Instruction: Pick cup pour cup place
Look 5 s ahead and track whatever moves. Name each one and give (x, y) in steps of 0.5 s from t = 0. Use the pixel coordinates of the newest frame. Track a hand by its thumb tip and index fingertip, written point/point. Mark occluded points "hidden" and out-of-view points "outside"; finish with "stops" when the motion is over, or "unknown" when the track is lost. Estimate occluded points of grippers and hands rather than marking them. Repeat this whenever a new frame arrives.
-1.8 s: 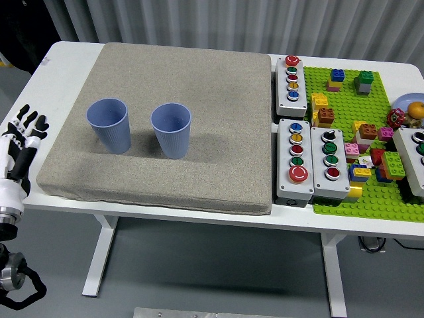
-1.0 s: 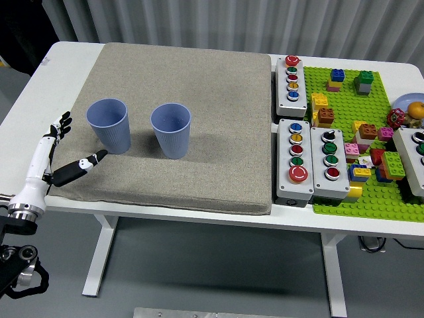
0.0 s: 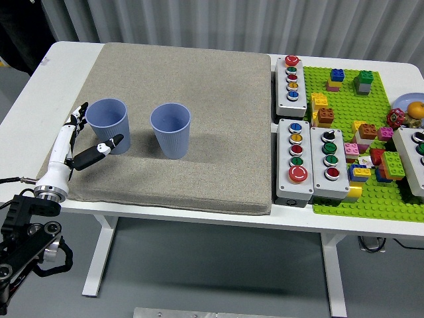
blue plastic cup: (110, 125) (110, 125) (111, 124) (112, 124) (112, 124) (112, 125) (112, 125) (112, 112) (118, 94) (131, 88) (141, 89)
left robot hand: (123, 136)/(87, 103) (130, 138)/(94, 108) (133, 135)/(98, 111) (136, 132)/(103, 114) (135, 129)/(105, 115) (134, 129)/(106, 116) (133, 129)/(105, 115) (135, 116)/(106, 101) (141, 104)/(113, 77) (150, 107)/(128, 62) (155, 111)/(142, 64)

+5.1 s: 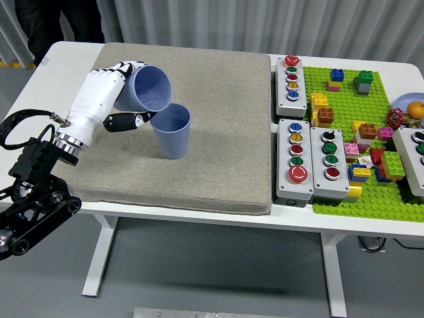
left robot hand: (156, 112)/(145, 64) (154, 111)/(151, 65) (154, 113)/(157, 67) (153, 113)/(157, 68) (150, 112)/(155, 69) (149, 111)/(154, 69) (148, 110)/(154, 68) (146, 106)/(155, 63) (148, 105)/(158, 63) stops

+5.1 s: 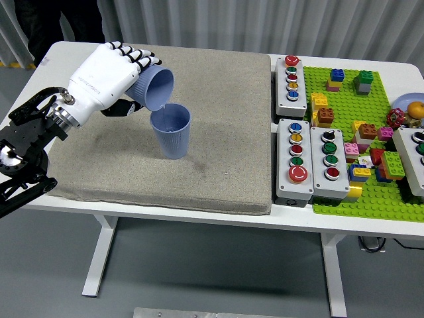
blue plastic cup: (149, 86) (139, 74) (123, 71) (101, 90) (112, 115) (110, 119) (107, 123) (101, 121) (105, 124) (107, 127) (112, 129)
left robot hand: (148, 102)/(161, 62) (145, 96)/(150, 48) (140, 91)/(115, 46) (124, 95)/(93, 77) (134, 119)/(104, 100) (132, 121)/(102, 105) (128, 125)/(98, 109) (123, 121)/(93, 109) (126, 124)/(97, 110) (129, 127)/(99, 113) (134, 132)/(101, 115)

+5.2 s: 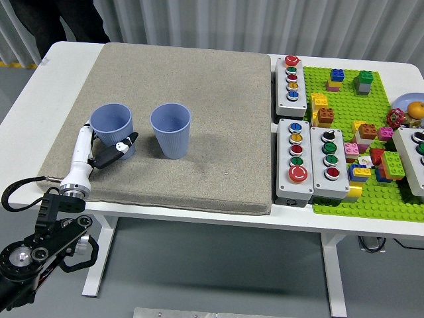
left robot hand: (137, 134)/(103, 115) (140, 138)/(100, 115) (131, 146)/(95, 111) (96, 119)/(51, 82) (17, 24)/(0, 10) outside outside outside outside outside outside

